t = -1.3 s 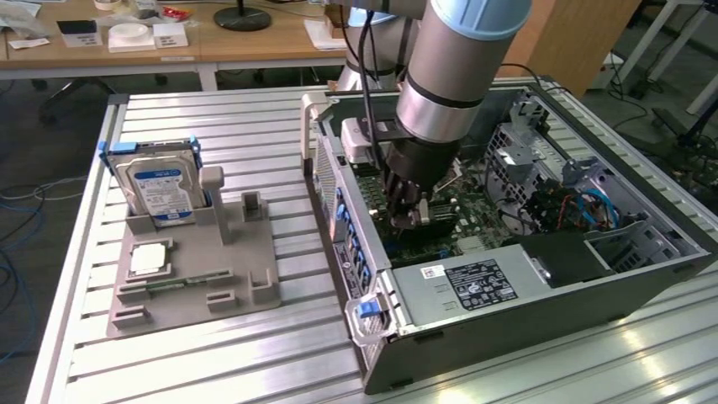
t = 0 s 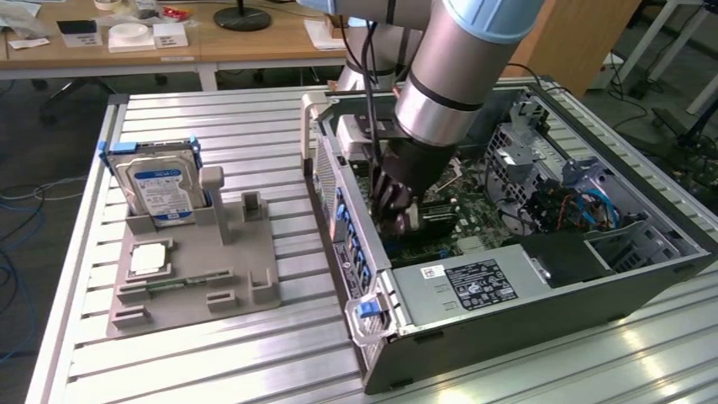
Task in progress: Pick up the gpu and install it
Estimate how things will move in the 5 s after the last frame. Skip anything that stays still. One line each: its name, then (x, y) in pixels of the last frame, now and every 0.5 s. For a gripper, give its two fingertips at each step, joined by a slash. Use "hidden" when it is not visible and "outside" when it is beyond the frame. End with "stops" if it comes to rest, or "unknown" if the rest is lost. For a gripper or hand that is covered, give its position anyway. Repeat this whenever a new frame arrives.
gripper: (373, 236)/(374, 236) (373, 237)/(373, 237) (372, 233)/(372, 234) (371, 234)/(371, 234) (370, 232)/(371, 233) (374, 233)/(374, 233) (379, 229)/(379, 230) (383, 227)/(383, 228) (386, 224)/(386, 224) (388, 220)/(388, 220) (390, 217)/(390, 217)

